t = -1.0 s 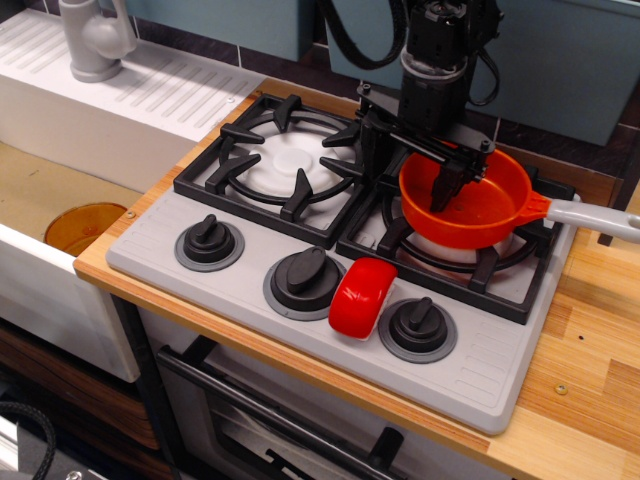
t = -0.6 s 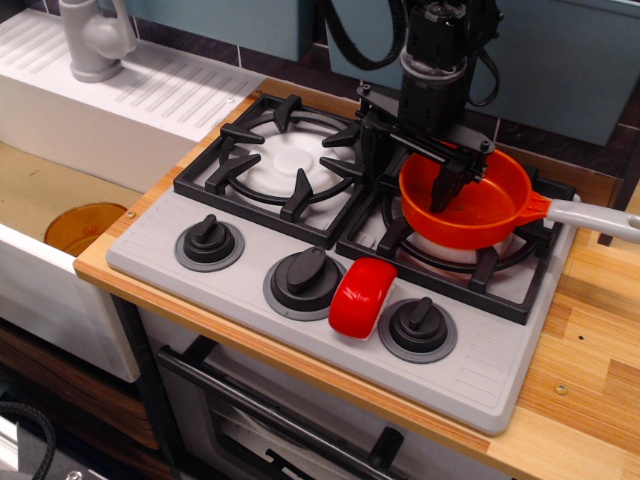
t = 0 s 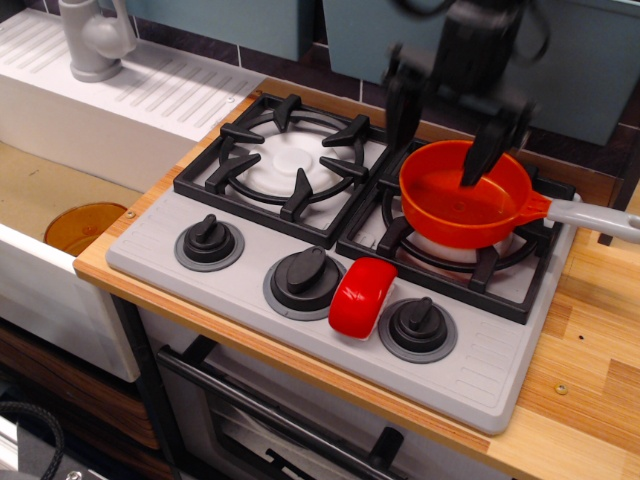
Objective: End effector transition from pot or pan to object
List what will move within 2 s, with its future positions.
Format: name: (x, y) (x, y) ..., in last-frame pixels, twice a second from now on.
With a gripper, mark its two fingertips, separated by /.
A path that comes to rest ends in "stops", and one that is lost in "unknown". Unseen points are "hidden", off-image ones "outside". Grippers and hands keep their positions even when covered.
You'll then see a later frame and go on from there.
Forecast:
black robot gripper: (396, 146)/(467, 185) (383, 128)/(460, 167) (350, 188)/(427, 229) (340, 229)/(412, 268) (331, 270)/(398, 306)

